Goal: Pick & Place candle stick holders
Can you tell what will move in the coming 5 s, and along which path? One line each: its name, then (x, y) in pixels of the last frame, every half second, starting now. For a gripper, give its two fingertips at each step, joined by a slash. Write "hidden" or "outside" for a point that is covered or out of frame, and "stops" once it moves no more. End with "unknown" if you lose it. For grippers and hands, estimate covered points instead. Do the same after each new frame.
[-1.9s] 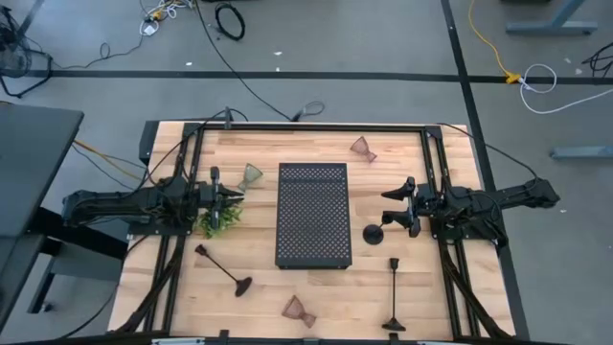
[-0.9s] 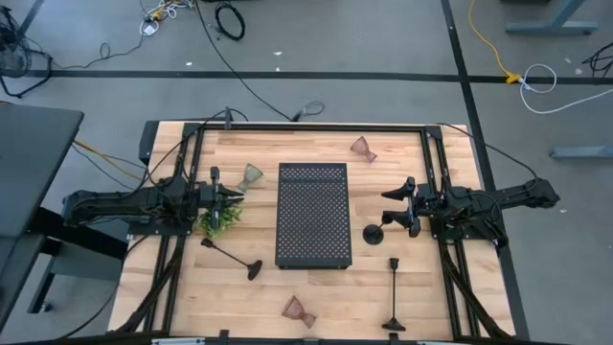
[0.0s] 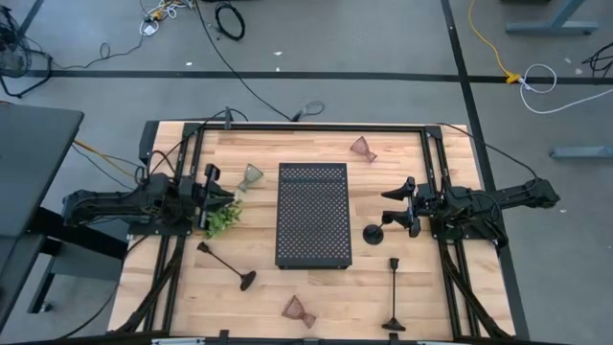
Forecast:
robot's left gripper: (236, 196)/(235, 199) (235, 197)/(234, 200) (238, 194)/(237, 197) (237, 215)/(236, 217) (229, 251)/(229, 251) (226, 262)/(226, 262) (219, 249)/(219, 252) (223, 253)/(218, 266) (213, 256)/(207, 268) (215, 257)/(212, 263) (213, 260)/(212, 260)

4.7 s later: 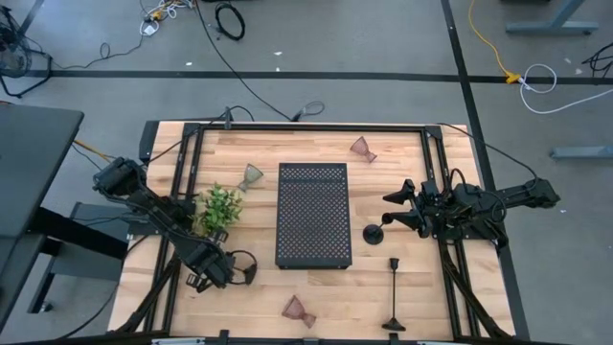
black candlestick holder: (229, 264) (228, 262) (220, 261) (242, 251) (257, 235) (270, 218) (282, 211) (299, 203) (300, 191) (301, 196) (303, 198)
robot's left gripper: (214, 259)/(213, 260) (210, 258)/(209, 258) (198, 251)/(198, 251) (222, 248)/(222, 249) (234, 238)/(234, 239) (242, 231)/(242, 231) (256, 221)/(256, 221) (271, 219)/(271, 219) (274, 211)/(274, 212) stops
robot's right gripper: (388, 214)/(383, 199) (388, 214)/(383, 199) (388, 214)/(383, 199) (388, 214)/(382, 199) (388, 214)/(382, 199) (389, 202)/(385, 188) (389, 188)/(390, 172) (354, 190)/(357, 173) (335, 204)/(337, 192) (313, 208)/(317, 197) (300, 210)/(304, 200)

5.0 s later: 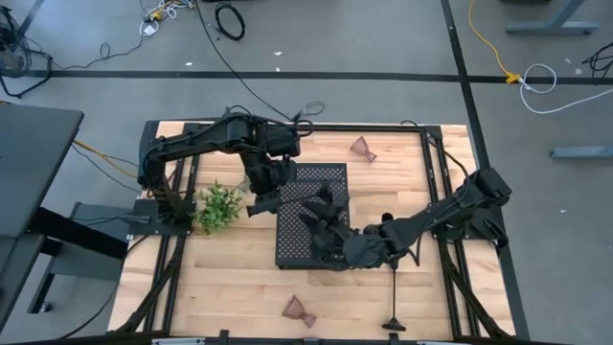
black candlestick holder: (303, 198) (303, 197) (303, 198) (303, 199) (304, 199) (307, 197) (315, 202) (323, 207) (321, 223) (315, 242) (310, 262)
robot's left gripper: (275, 213)/(275, 213) (275, 212)/(275, 213) (275, 212)/(275, 213) (275, 212)/(275, 212) (276, 211)/(276, 211) (278, 211)/(278, 211) (283, 204)/(283, 207) (278, 196)/(276, 202) (255, 164)/(252, 173) (240, 159)/(238, 168) (239, 167)/(236, 176)
robot's right gripper: (300, 210)/(304, 200) (297, 197)/(300, 189) (299, 195)/(299, 195) (298, 197)/(298, 197) (295, 200)/(297, 192) (297, 191)/(297, 190) (301, 189)/(301, 189) (318, 187)/(318, 187) (306, 244)/(306, 244) (310, 259)/(310, 259) (309, 259)/(309, 259)

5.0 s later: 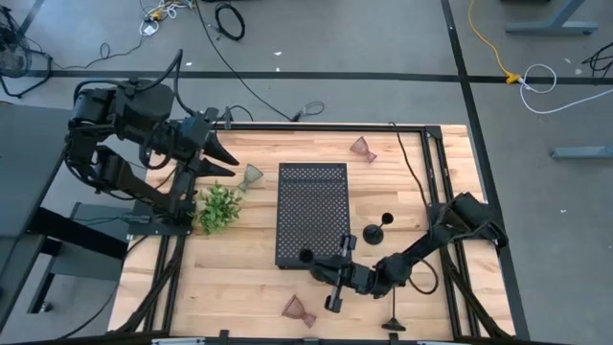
black candlestick holder: (310, 262) (305, 249) (302, 241) (304, 240) (304, 241) (302, 241) (301, 241) (298, 242) (288, 241) (283, 239) (279, 240)
robot's right gripper: (309, 259)/(309, 259) (303, 249)/(303, 249) (302, 242)/(302, 242) (306, 241)/(306, 241) (302, 242)/(302, 242) (299, 241)/(299, 241) (298, 242)/(298, 242) (293, 244)/(293, 244) (283, 244)/(283, 244) (280, 238)/(280, 238) (266, 250)/(266, 250)

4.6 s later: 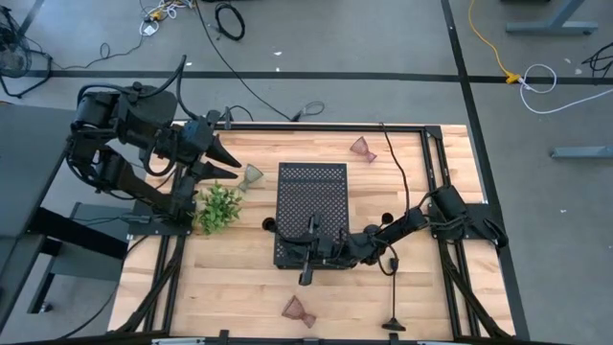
robot's right gripper: (278, 240)/(278, 240) (267, 249)/(267, 249) (268, 245)/(268, 244) (269, 242)/(269, 240) (270, 241)/(271, 239) (274, 240)/(274, 239) (275, 240)/(276, 237) (276, 249)/(284, 235) (309, 244)/(322, 233) (333, 275)/(342, 264) (356, 294)/(359, 289)

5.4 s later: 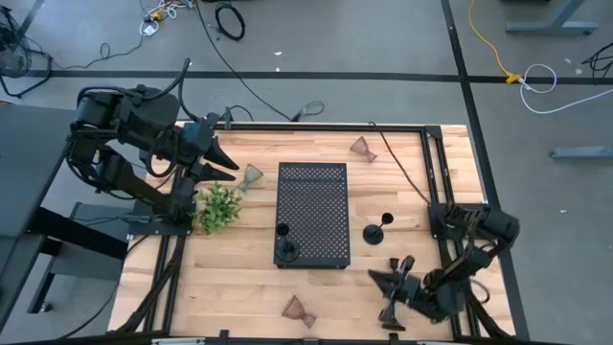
black candlestick holder: (377, 229) (377, 229) (377, 229) (378, 229) (378, 227) (376, 228) (376, 231) (350, 247) (321, 251) (316, 247) (315, 247)
robot's right gripper: (368, 271)/(368, 270) (383, 246)/(383, 246) (383, 237)/(386, 230) (379, 227)/(384, 218) (379, 220)/(379, 220) (377, 222)/(377, 222) (378, 225)/(378, 225) (343, 251)/(343, 251) (320, 248)/(320, 248) (315, 244)/(315, 244) (313, 243)/(313, 243)

